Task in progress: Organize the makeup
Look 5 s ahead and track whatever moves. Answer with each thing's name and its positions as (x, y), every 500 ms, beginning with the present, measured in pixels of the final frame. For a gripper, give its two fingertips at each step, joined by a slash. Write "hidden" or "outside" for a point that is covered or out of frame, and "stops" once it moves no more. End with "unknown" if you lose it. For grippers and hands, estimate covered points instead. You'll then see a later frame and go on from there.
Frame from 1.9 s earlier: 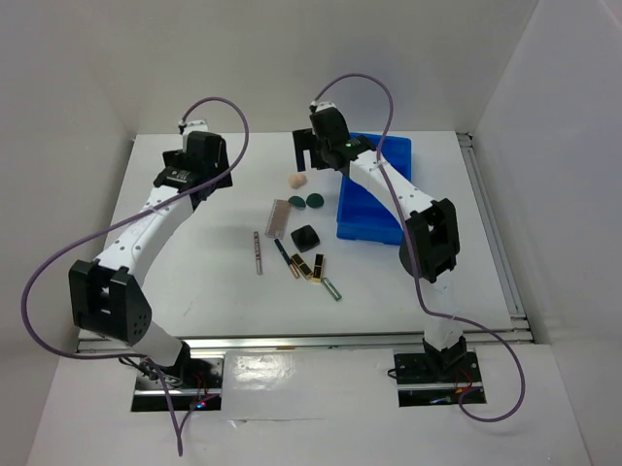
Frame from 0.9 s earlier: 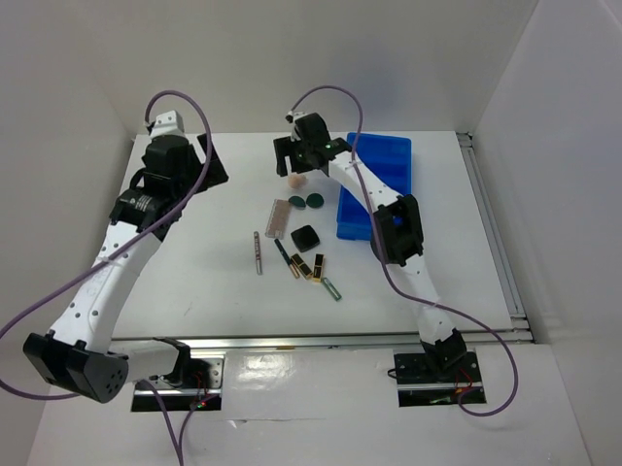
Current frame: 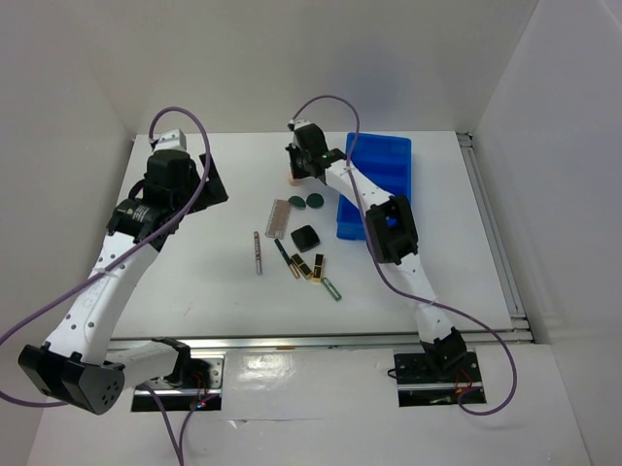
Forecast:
peach makeup sponge: (295, 180) (303, 150) (373, 126) (366, 152) hidden (377, 156) (377, 156) hidden (377, 156) stops
dark green round puff: (297, 202) (297, 202) (297, 202) (297, 202) (297, 202) (297, 202) (298, 203) (308, 175) (369, 141) (374, 151) hidden
dark green round puff: (315, 200) (315, 200) (315, 200) (315, 200) (315, 200) (315, 200) (315, 200) (323, 194) (328, 190) stops
robot's left gripper: (187, 197)/(222, 187) (191, 198)/(225, 188) (207, 208)/(239, 200) (216, 208)/(248, 200) (209, 208)/(242, 200) (202, 207)/(236, 197) (202, 209)/(235, 199) stops
robot's right gripper: (293, 172)/(293, 172) (297, 142)/(297, 142) (380, 123)/(380, 123) (373, 139)/(389, 143) (311, 161)/(324, 158) (288, 199)/(302, 191) (292, 208)/(299, 204) (296, 193)/(296, 193) (364, 142)/(364, 142) (376, 136)/(385, 138) (305, 160)/(311, 158)

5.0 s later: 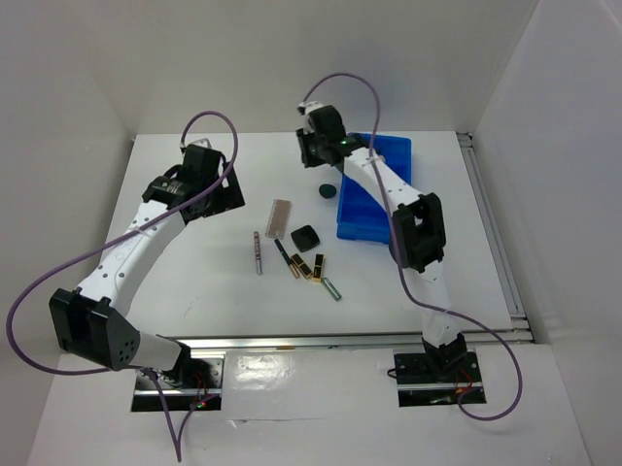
dark green round puff: (328, 190) (327, 190) (326, 191) (322, 178) (324, 158) hidden (394, 157) stops
robot's left gripper: (205, 211)/(238, 202) (203, 212)/(237, 202) (203, 212)/(237, 202) (202, 212)/(236, 203) (205, 213)/(238, 204) (216, 214)/(249, 207) (228, 203)/(260, 198) (229, 194)/(262, 190) (227, 193)/(260, 189) (226, 202)/(259, 198) (217, 205)/(251, 201)
robot's right gripper: (305, 160)/(310, 158) (310, 187)/(325, 181) (315, 192)/(329, 187) (319, 188)/(319, 188) (355, 128)/(355, 128) (390, 138)/(390, 138) (385, 143)/(389, 144) (322, 147)/(346, 144) (309, 227)/(328, 223) (288, 245)/(314, 234) (289, 245)/(313, 231)

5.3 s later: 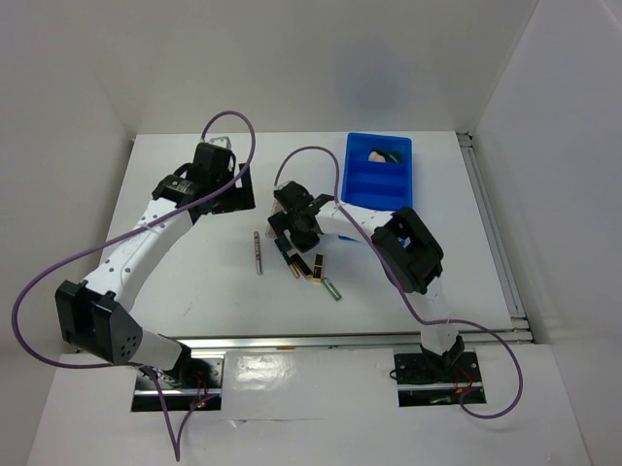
black square compact: (305, 239) (300, 214) (315, 173) (364, 161) (377, 171) (374, 175) (373, 177) hidden (373, 177) stops
robot's left gripper: (217, 206)/(251, 202) (217, 206)/(251, 202) (209, 193)/(244, 187) (207, 191)/(242, 186) (206, 194)/(241, 188) (205, 195)/(240, 189) (204, 195)/(239, 189) (199, 194)/(234, 186) (187, 193)/(223, 182) (188, 197)/(223, 186) (187, 199)/(223, 188)
robot's right gripper: (289, 245)/(314, 231) (293, 241)/(312, 230) (299, 162)/(322, 157) (368, 152)/(390, 156) (368, 170)/(389, 174) (363, 178)/(386, 183) (349, 163)/(374, 166) (285, 179)/(314, 177) (267, 216)/(295, 213) (268, 217)/(288, 212) (270, 213)/(286, 207)

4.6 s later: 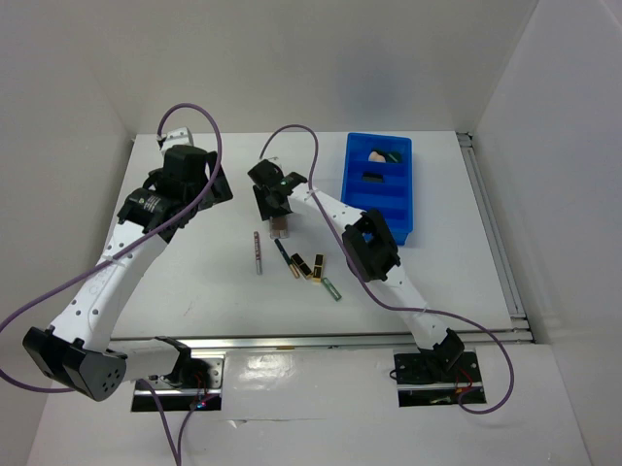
eyeshadow palette: (278, 219) (280, 211) (331, 152) (363, 144) (388, 152) (390, 159) (385, 168) (385, 169) (385, 169) (383, 174) (383, 176)
robot's right gripper: (270, 216)/(288, 211) (268, 201)/(284, 194) (318, 129)/(337, 124) (356, 150)/(372, 141) (386, 152)/(401, 144) (383, 161)/(398, 153) (370, 170)/(393, 160) (371, 121)/(393, 121) (383, 152)/(385, 153) (375, 158)/(377, 159) (369, 163)/(371, 163)

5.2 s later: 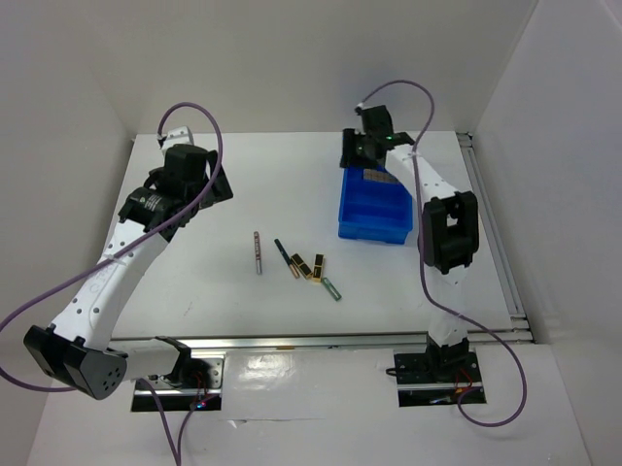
dark green and gold makeup pencil: (287, 258) (287, 258) (285, 259) (272, 238) (350, 175) hidden hidden (374, 205) stops
robot's left gripper: (187, 197)/(223, 186) (181, 202)/(216, 189) (179, 204)/(215, 191) (179, 204)/(214, 190) (178, 201)/(214, 187) (181, 200)/(216, 187) (182, 200)/(218, 188) (183, 199)/(218, 186) (183, 201)/(218, 187) (173, 205)/(208, 188) (173, 209)/(208, 192)
robot's right gripper: (340, 166)/(355, 166) (272, 240)/(291, 230) (276, 251)/(279, 249) (265, 225)/(265, 225) (344, 159)/(345, 159) (369, 166)/(370, 165) (379, 167)/(380, 167) (376, 182)/(392, 176) (344, 144)/(362, 140) (257, 231)/(279, 221) (251, 247)/(263, 240)

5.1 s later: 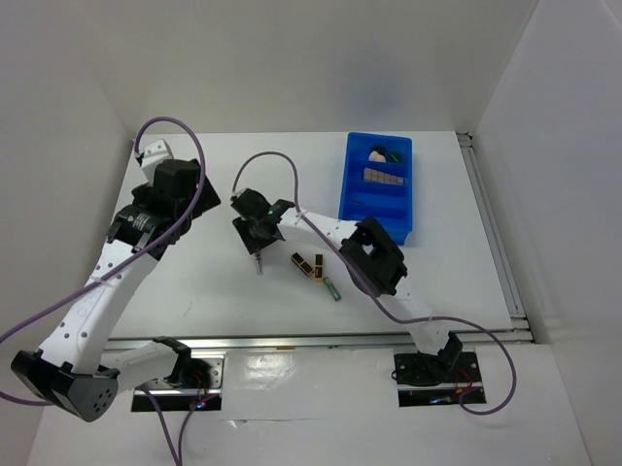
pink and silver makeup pen: (258, 252) (280, 222) (322, 171) hidden hidden hidden hidden hidden hidden hidden hidden
robot's right gripper: (251, 250)/(262, 244) (259, 243)/(259, 243) (317, 161)/(318, 161) (383, 167)/(384, 167) (383, 174)/(384, 173) (375, 185)/(379, 184) (370, 172)/(378, 170) (316, 213)/(333, 208) (315, 257)/(335, 255) (316, 266)/(331, 265) (315, 259)/(325, 257)

